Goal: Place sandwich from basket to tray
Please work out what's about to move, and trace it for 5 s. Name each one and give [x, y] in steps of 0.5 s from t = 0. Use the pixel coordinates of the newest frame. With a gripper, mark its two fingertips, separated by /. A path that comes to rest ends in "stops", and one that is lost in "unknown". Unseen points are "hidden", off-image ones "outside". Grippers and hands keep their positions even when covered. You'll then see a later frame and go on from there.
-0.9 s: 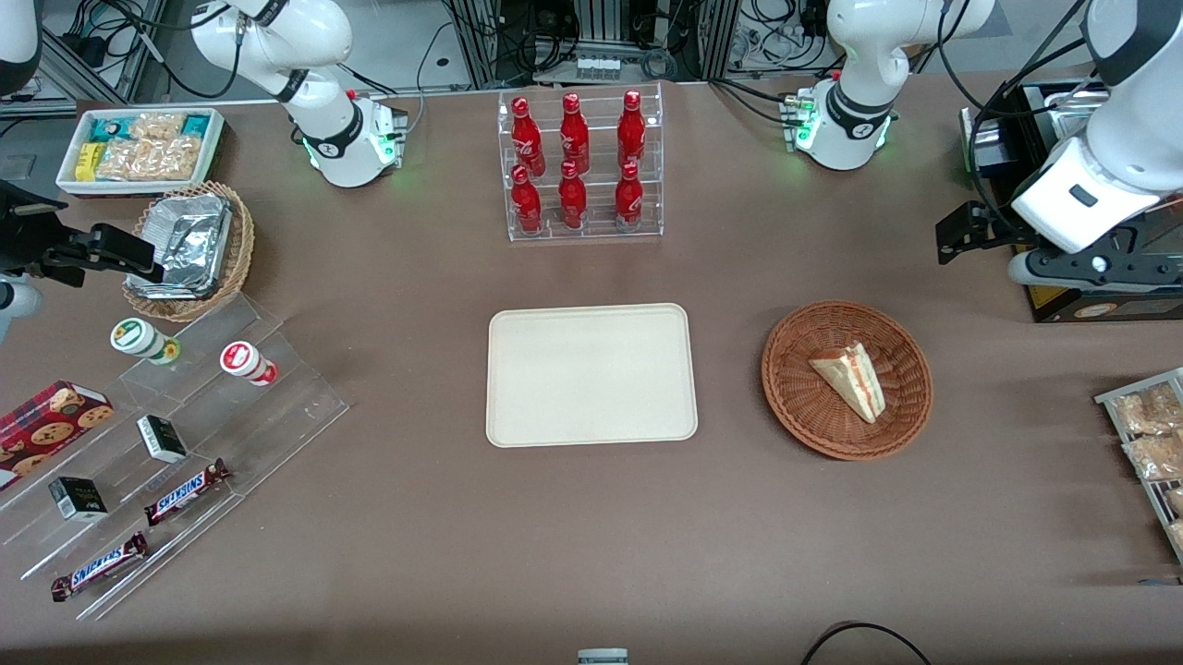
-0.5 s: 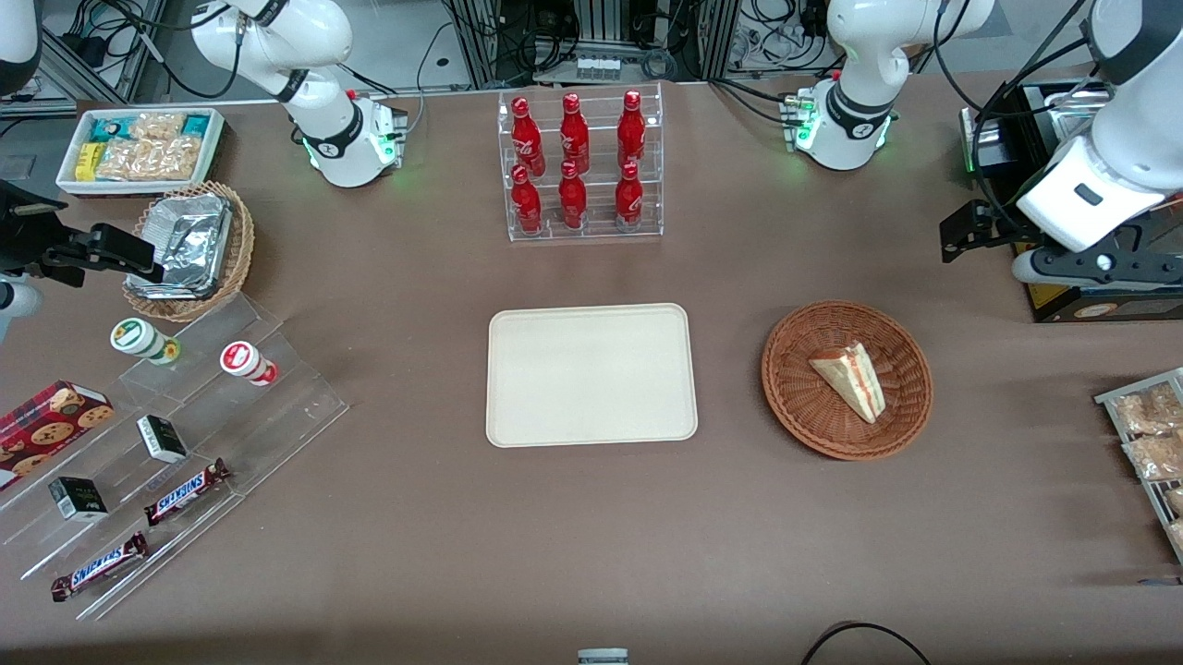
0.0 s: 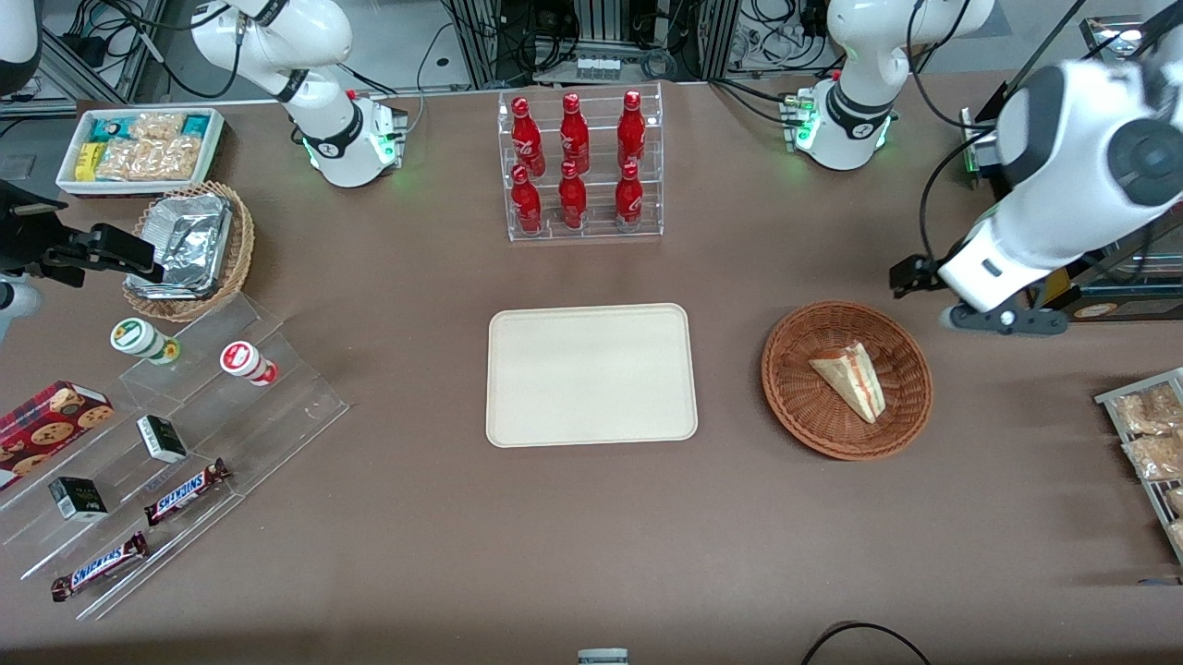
wrapped triangular sandwich: [850, 381] [850, 381] [850, 381] [850, 381] [853, 382] [851, 386] [779, 385] [700, 384] [629, 382] [606, 379] [599, 377]
gripper: [898, 294]/[961, 298] [861, 333]/[914, 322] [852, 374]/[883, 339] [840, 377]/[868, 341] [839, 375]/[855, 355] [851, 372]/[857, 365] [781, 363]/[789, 359] [704, 358]/[712, 356] [618, 352]/[627, 350] [594, 356]/[602, 354] [588, 356]/[600, 352]

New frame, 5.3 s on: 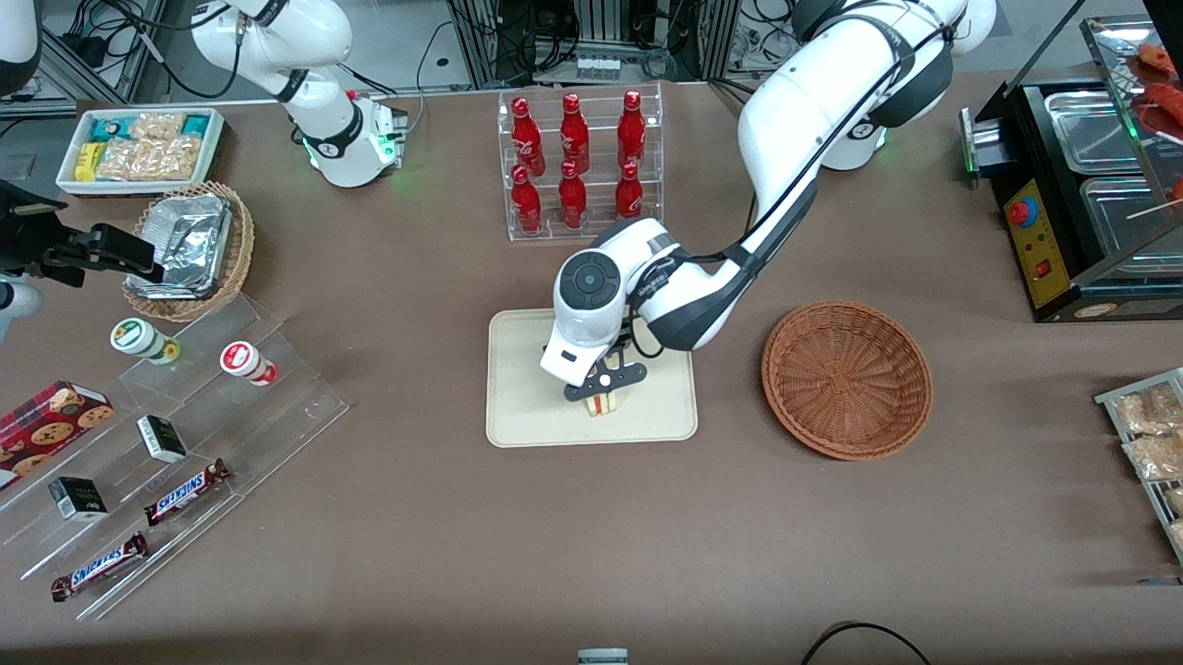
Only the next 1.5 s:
gripper: [571, 365]/[606, 354] [596, 380]/[648, 362] [696, 391]/[753, 375] [757, 376]/[818, 365]

